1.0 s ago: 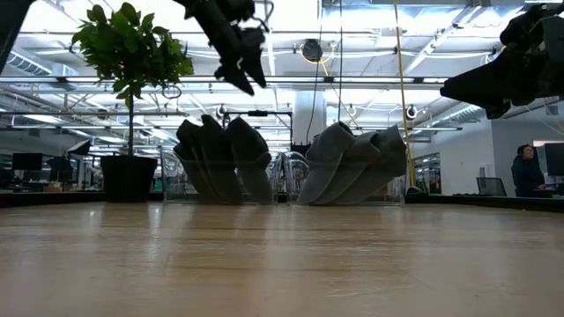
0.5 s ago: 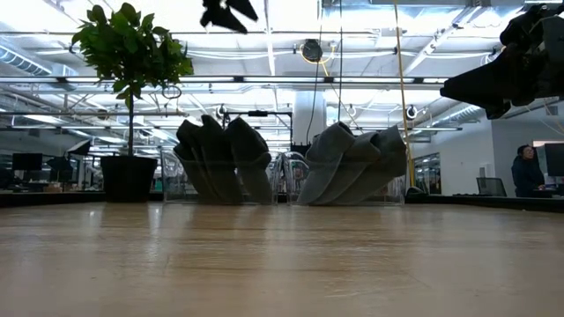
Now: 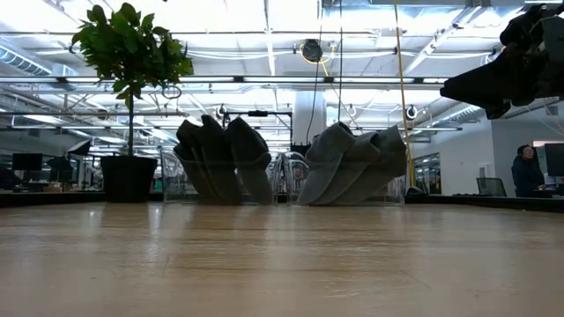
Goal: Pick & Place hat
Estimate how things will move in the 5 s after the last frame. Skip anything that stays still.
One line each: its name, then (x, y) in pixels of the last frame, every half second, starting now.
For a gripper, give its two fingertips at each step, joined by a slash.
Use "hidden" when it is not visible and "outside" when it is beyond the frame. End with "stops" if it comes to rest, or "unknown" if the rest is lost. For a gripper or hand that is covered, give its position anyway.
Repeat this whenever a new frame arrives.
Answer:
robot's left gripper: outside outside (155, 31)/(136, 3) (145, 61)/(119, 36) (151, 77)/(136, 60) (152, 91)/(136, 75) (153, 89)/(140, 75) stops

